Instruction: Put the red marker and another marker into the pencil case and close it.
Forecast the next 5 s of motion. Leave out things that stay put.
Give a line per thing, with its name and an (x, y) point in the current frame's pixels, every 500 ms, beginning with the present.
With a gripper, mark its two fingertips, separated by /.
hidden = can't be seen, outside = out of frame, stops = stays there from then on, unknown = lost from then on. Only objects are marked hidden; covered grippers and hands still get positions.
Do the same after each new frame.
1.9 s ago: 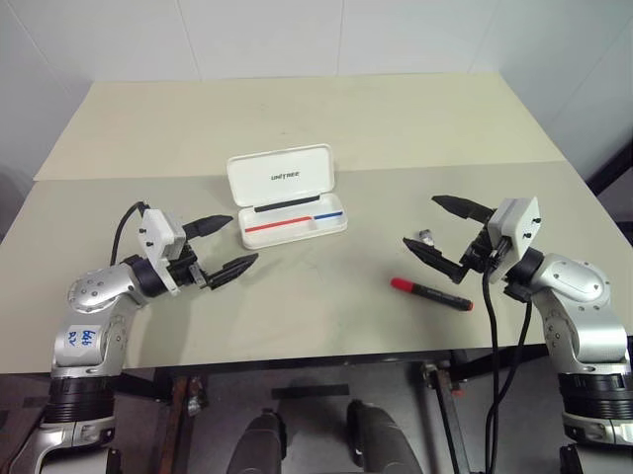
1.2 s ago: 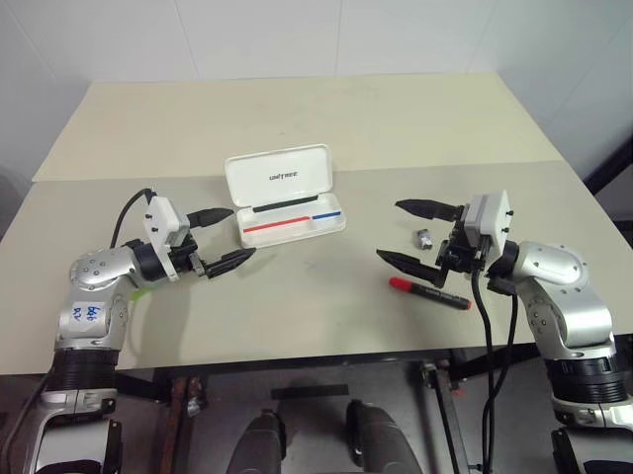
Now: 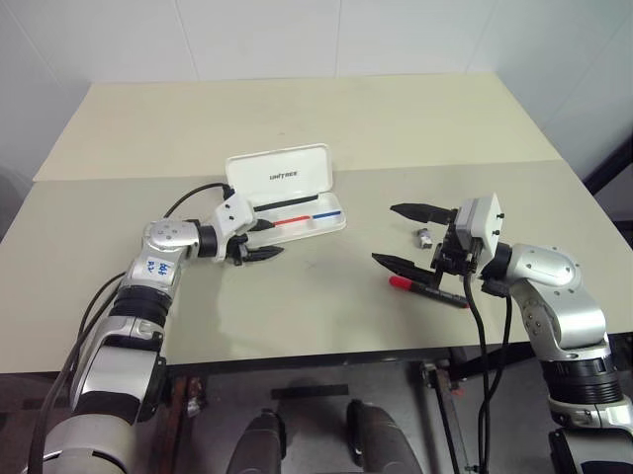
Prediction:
white pencil case: (287, 197) (288, 196) (296, 208) (306, 226) (310, 238) stops
black marker with red cap: (431, 293) (431, 293) (431, 293) (431, 293) (431, 293) (431, 293) (431, 293) (431, 293) (426, 295) (371, 262) (320, 246)
left gripper: (275, 225)/(284, 249) (276, 232)/(280, 244) (281, 248)/(285, 256) (289, 268)/(292, 278) (295, 282)/(296, 298) (305, 278)/(307, 316) (289, 254)/(291, 303) (258, 249)/(262, 297) (231, 249)/(238, 295) (227, 249)/(235, 295) (225, 252)/(234, 297)
right gripper: (390, 207)/(372, 254) (390, 203)/(370, 250) (389, 198)/(369, 248) (387, 199)/(368, 247) (386, 205)/(367, 253) (385, 205)/(365, 252) (406, 236)/(391, 280) (421, 266)/(412, 296) (429, 290)/(424, 303) (376, 255)/(373, 270) (322, 238)/(322, 253)

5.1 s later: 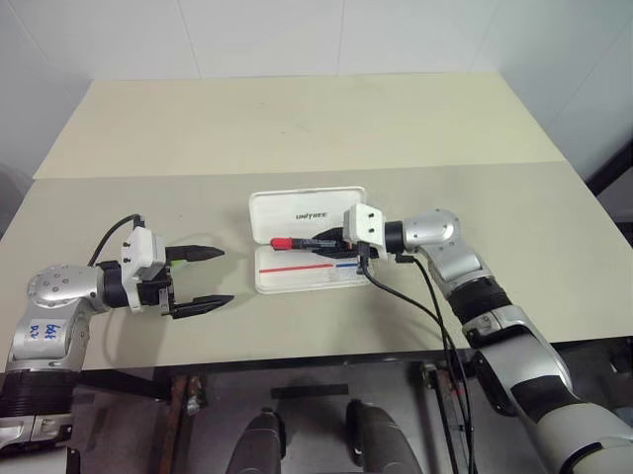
green highlighter: (159, 275) (159, 275) (159, 275) (159, 275) (159, 275) (169, 269) (183, 261) (248, 264) (301, 265) (306, 270) (305, 278)
left gripper: (225, 253)/(234, 297) (228, 253)/(238, 298) (228, 255)/(239, 299) (155, 267)/(178, 301) (133, 274)/(159, 298) (158, 268)/(170, 282) (171, 262)/(183, 274) (236, 260)/(242, 278) (289, 259)/(293, 278) (294, 261)/(297, 280) (297, 254)/(298, 291)
right gripper: (312, 237)/(312, 251) (302, 228)/(304, 271) (327, 246)/(327, 308) (387, 249)/(380, 299) (409, 242)/(398, 288) (408, 243)/(396, 290) (404, 246)/(392, 293) (395, 247)/(383, 293) stops

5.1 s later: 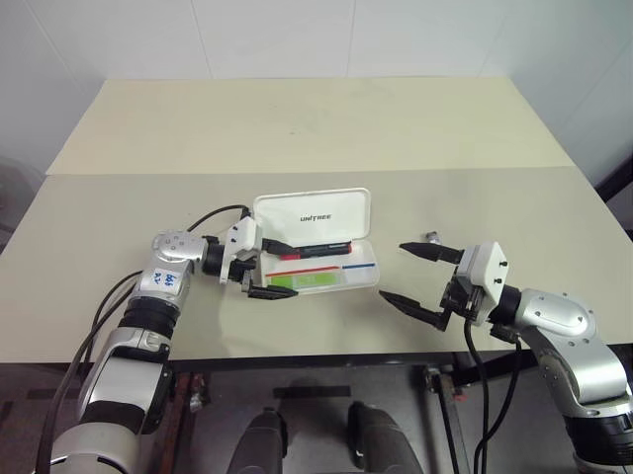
small grey and white eraser: (432, 240) (430, 240) (427, 239) (426, 239) (426, 238) (407, 244) (377, 256) (347, 269) (352, 273) stops
left gripper: (298, 252)/(299, 293) (289, 241)/(291, 285) (278, 229)/(282, 275) (260, 218)/(268, 265) (252, 215)/(262, 264) (251, 218)/(261, 267) (252, 225)/(260, 273) (252, 232)/(260, 279) (253, 229)/(262, 277) (247, 232)/(254, 271) (231, 238)/(235, 254)
right gripper: (399, 245)/(379, 291) (429, 235)/(399, 266) (468, 223)/(424, 237) (462, 229)/(414, 237) (442, 234)/(414, 240) (415, 241)/(404, 248) (382, 252)/(376, 261) (349, 263)/(348, 275) (346, 245)/(346, 276) (369, 226)/(367, 272) (419, 215)/(410, 262)

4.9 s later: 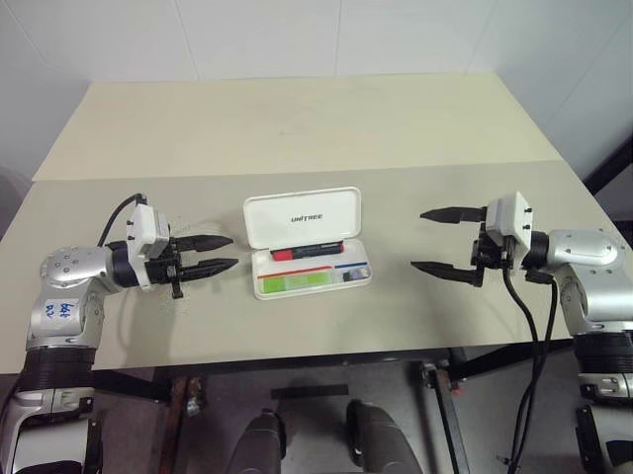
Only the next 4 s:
white pencil case: (308, 243) (308, 243) (315, 246) (319, 258) (321, 266) stops
left gripper: (233, 241)/(238, 261) (221, 225)/(222, 228) (267, 202)/(268, 206) (291, 236)/(292, 240) (312, 274)/(312, 278) (319, 274)/(319, 276) (301, 253)/(301, 256) (252, 240)/(261, 259) (217, 235)/(236, 276)
right gripper: (419, 215)/(410, 263) (418, 215)/(407, 262) (410, 215)/(398, 262) (406, 216)/(391, 263) (402, 218)/(385, 264) (401, 217)/(381, 264) (396, 219)/(376, 264) (402, 231)/(383, 273) (409, 241)/(392, 281)

